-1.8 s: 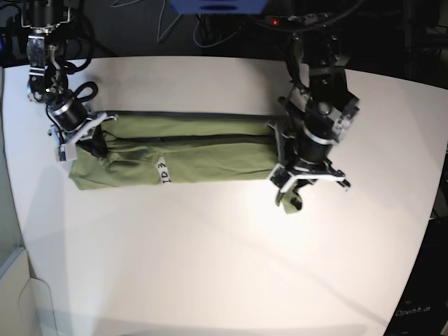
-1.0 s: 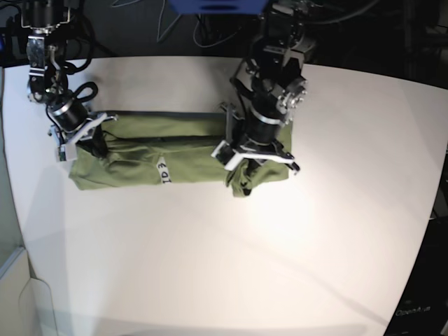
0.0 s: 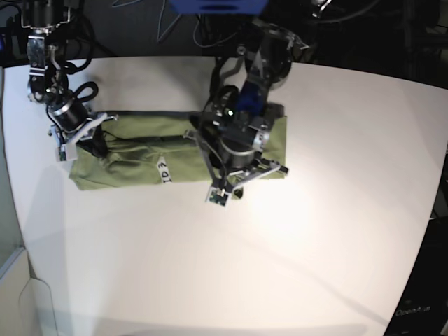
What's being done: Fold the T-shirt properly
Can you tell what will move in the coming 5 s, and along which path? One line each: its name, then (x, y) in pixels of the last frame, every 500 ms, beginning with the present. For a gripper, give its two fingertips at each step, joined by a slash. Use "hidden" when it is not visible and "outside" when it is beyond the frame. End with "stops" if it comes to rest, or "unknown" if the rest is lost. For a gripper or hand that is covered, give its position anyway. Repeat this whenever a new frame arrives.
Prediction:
olive green T-shirt: (179, 148) (174, 147) (173, 147) (171, 148) (172, 148) (173, 148) (173, 148) (173, 148) (170, 147) stops
robot's left gripper: (235, 176)/(230, 174) (213, 171)/(208, 169) (208, 168)/(203, 167) (206, 183)/(201, 182) (210, 186)/(204, 185) (201, 189)/(171, 181) (218, 179)/(189, 174) (271, 152)/(264, 153) (264, 150)/(259, 151) (266, 149)/(260, 149) (267, 146)/(261, 146)
robot's right gripper: (105, 152)/(104, 152) (106, 152)/(105, 152) (107, 152)/(106, 152) (107, 152)/(106, 152) (106, 152)/(106, 152) (107, 152)/(106, 152) (106, 152)/(105, 152) (106, 152)/(105, 152) (103, 146)/(102, 146) (83, 160)/(72, 163) (76, 148)/(59, 150)

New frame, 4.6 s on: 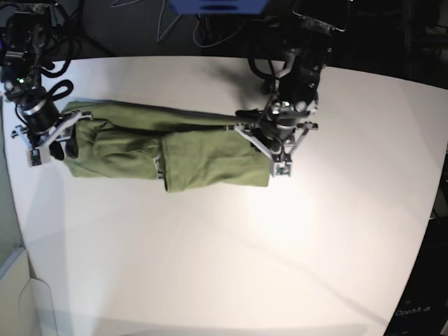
olive green T-shirt: (168, 146) (169, 146) (171, 145) (172, 144) (173, 144) (173, 144) (180, 146) (189, 149) (205, 150) (215, 154) (221, 153)
robot's left gripper: (266, 148)/(261, 148) (267, 147)/(261, 146) (267, 144)/(261, 144) (267, 141)/(262, 141) (267, 139)/(262, 139) (267, 139)/(261, 139) (267, 139)/(261, 139) (267, 139)/(261, 139) (267, 139)/(261, 139) (265, 139)/(260, 139) (266, 144)/(260, 144)
robot's right gripper: (77, 159)/(65, 161) (78, 146)/(55, 148) (95, 135)/(61, 134) (91, 146)/(69, 145) (96, 149)/(77, 148) (99, 149)/(80, 147) (90, 147)/(88, 147) (108, 170)/(105, 171) (178, 166)/(176, 168) (224, 171)/(222, 173) (238, 161)/(236, 163)

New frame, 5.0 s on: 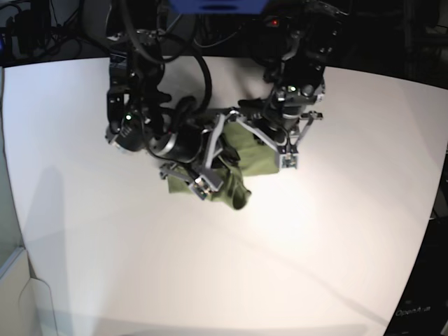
olive green T-shirt: (221, 153) (221, 153) (237, 154) (239, 154) (240, 155) (234, 152) (233, 151) (232, 150) (218, 171) (213, 174) (213, 174)
robot's left gripper: (266, 144)/(260, 144) (296, 149)/(290, 150) (292, 146)/(286, 147) (292, 145)/(287, 146) (294, 144)/(288, 145) (298, 139)/(293, 140) (301, 140)/(295, 140) (274, 116)/(269, 115) (275, 159)/(269, 159) (283, 212)/(278, 212) (298, 168)/(293, 169)
robot's right gripper: (238, 161)/(236, 163) (238, 162)/(235, 163) (265, 157)/(263, 160) (280, 151)/(278, 153) (285, 147)/(271, 165) (286, 143)/(265, 169) (197, 179)/(193, 183) (165, 181)/(160, 184) (179, 158)/(175, 162) (234, 121)/(231, 125) (179, 134)/(175, 138)

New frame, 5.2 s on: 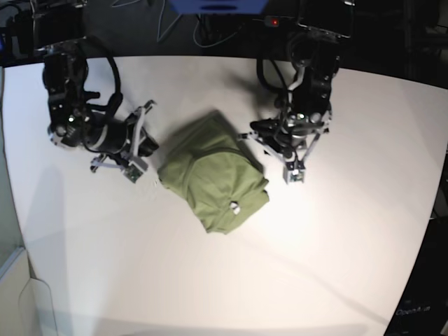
olive green T-shirt: (213, 174) (213, 174) (213, 176) (216, 174) (216, 176) (214, 177) (208, 180) (208, 178) (210, 176) (208, 175) (202, 173)
robot's left gripper: (277, 154)/(272, 154) (273, 183)/(267, 183) (249, 211)/(244, 211) (264, 211)/(259, 212) (303, 169)/(297, 169) (277, 150)/(272, 151) (245, 147)/(240, 147) (268, 155)/(262, 155) (299, 143)/(294, 144) (309, 137)/(303, 138) (315, 137)/(310, 138)
robot's right gripper: (158, 151)/(154, 155) (140, 194)/(136, 197) (186, 156)/(182, 159) (160, 158)/(155, 161) (174, 156)/(169, 160) (220, 141)/(216, 146) (220, 154)/(216, 159) (216, 166)/(212, 170) (219, 164)/(215, 167) (224, 166)/(220, 170) (217, 175)/(213, 179)

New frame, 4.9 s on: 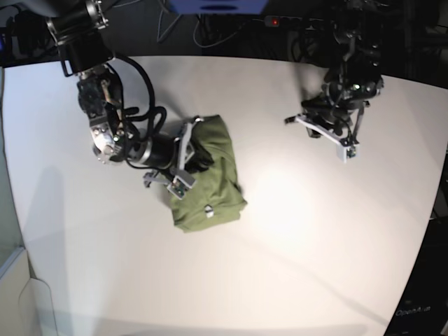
robot's left gripper: (316, 137)/(311, 138) (315, 129)/(310, 130) (317, 127)/(312, 127) (317, 122)/(312, 123) (317, 120)/(312, 121) (317, 120)/(312, 121) (318, 135)/(313, 135) (328, 133)/(323, 134) (340, 133)/(335, 134) (379, 130)/(374, 131) (381, 73)/(376, 73)
robot's right gripper: (213, 166)/(209, 170) (217, 204)/(213, 209) (196, 217)/(192, 220) (187, 210)/(184, 212) (167, 215)/(163, 216) (141, 202)/(137, 202) (153, 158)/(149, 159) (167, 150)/(163, 151) (168, 136)/(164, 138) (163, 98)/(159, 101) (130, 61)/(126, 64)

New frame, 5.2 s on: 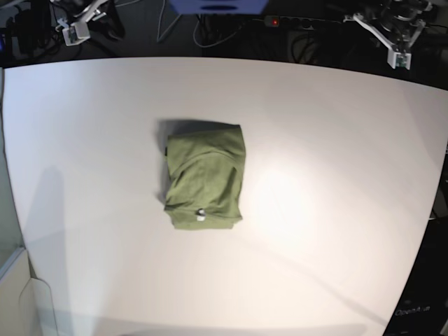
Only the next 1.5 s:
robot's left gripper: (377, 45)/(372, 44) (318, 2)/(313, 1) outside (294, 4)/(290, 4)
robot's right gripper: (121, 42)/(117, 44) (101, 4)/(98, 5) outside (144, 2)/(141, 2)

